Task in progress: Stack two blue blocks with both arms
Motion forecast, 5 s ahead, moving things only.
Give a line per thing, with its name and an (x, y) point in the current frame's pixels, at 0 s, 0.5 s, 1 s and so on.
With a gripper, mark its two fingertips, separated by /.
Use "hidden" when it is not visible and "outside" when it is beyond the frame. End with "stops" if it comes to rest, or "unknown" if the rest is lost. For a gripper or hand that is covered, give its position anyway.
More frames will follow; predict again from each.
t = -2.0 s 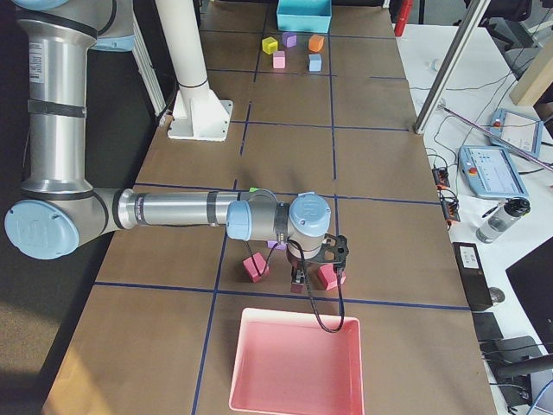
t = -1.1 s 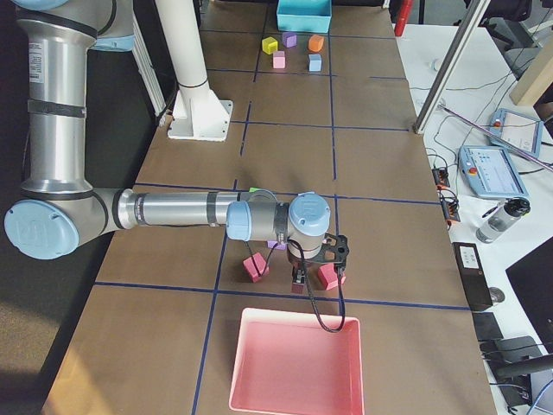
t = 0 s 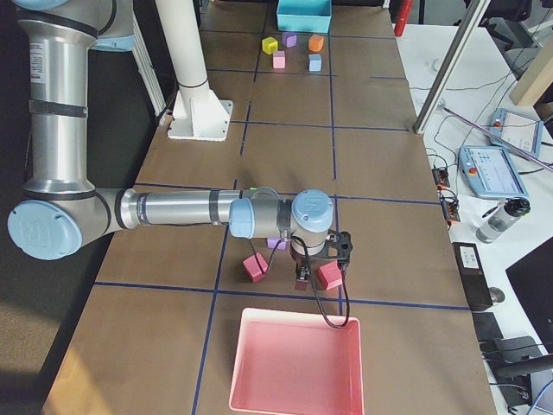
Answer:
light blue block: hidden hidden (308, 203) (308, 203) (308, 203) (308, 203) (308, 200) (314, 179) (320, 158) (316, 138) (306, 118)
robot's right gripper: (309, 249)/(306, 279) (322, 236)/(322, 265) (326, 214)/(329, 241) (324, 178)/(326, 202) (318, 183)/(321, 204) (310, 187)/(314, 206) (304, 194)/(309, 213) (306, 194)/(309, 205) (318, 155)/(320, 165) (314, 119)/(314, 128) (304, 112)/(303, 120)

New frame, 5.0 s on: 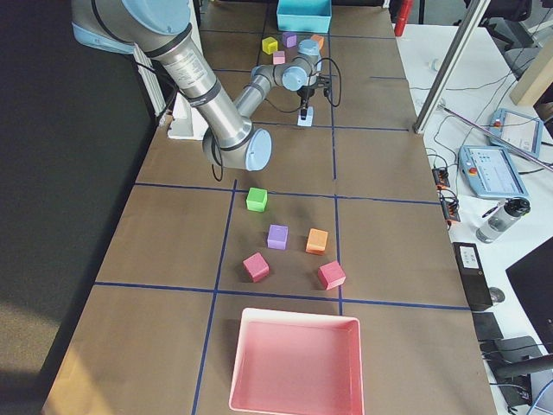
robot's left gripper: outside outside outside outside (319, 8)/(318, 15) (318, 28)/(318, 35) (314, 47)/(314, 56) (311, 55)/(311, 64) (310, 60)/(310, 67) (310, 59)/(310, 64) (314, 53)/(314, 59)
robot's right gripper: (304, 112)/(303, 120) (305, 115)/(304, 122) (307, 107)/(305, 120) (315, 100)/(313, 114) (323, 104)/(322, 119) (336, 136)/(341, 154) (340, 158)/(347, 178) (340, 162)/(346, 182) (340, 164)/(347, 184) (339, 159)/(346, 180) (337, 169)/(343, 190)

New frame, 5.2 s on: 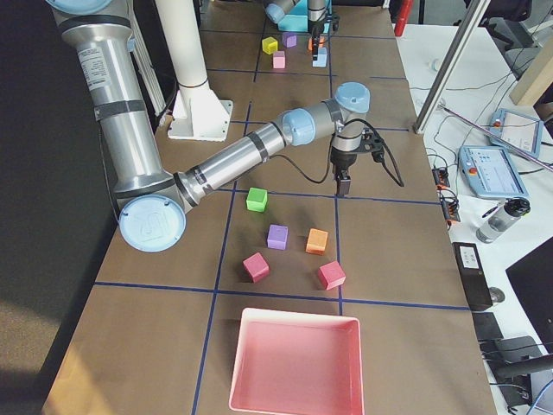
light blue block: (320, 57) (317, 71) (315, 85) (312, 99) (310, 103) (308, 105) stops
robot's left gripper: (315, 54)/(314, 60) (309, 69)/(307, 75) (308, 86)/(306, 92) (307, 98)/(305, 105) (305, 101)/(303, 108) (303, 102)/(302, 109) (303, 102)/(302, 109) (304, 99)/(302, 111) (306, 93)/(304, 105) (309, 62)/(308, 73) (321, 28)/(317, 38)
robot's right gripper: (336, 173)/(341, 195) (327, 195)/(328, 221) (316, 225)/(318, 254) (313, 229)/(316, 258) (314, 228)/(317, 256) (315, 227)/(317, 255) (315, 226)/(318, 255) (315, 226)/(318, 255) (315, 226)/(318, 255) (314, 229)/(317, 258) (307, 248)/(308, 278)

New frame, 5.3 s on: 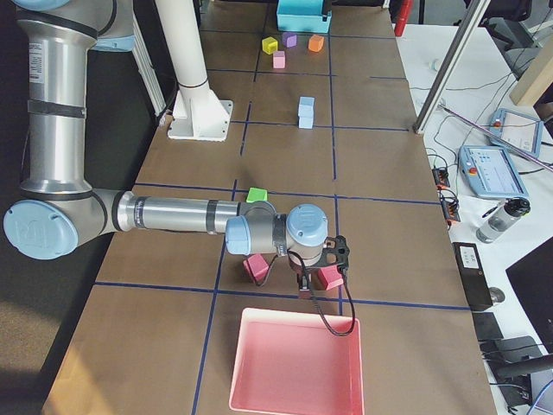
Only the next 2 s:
robot's left gripper: (328, 10)/(325, 19) outside outside outside outside

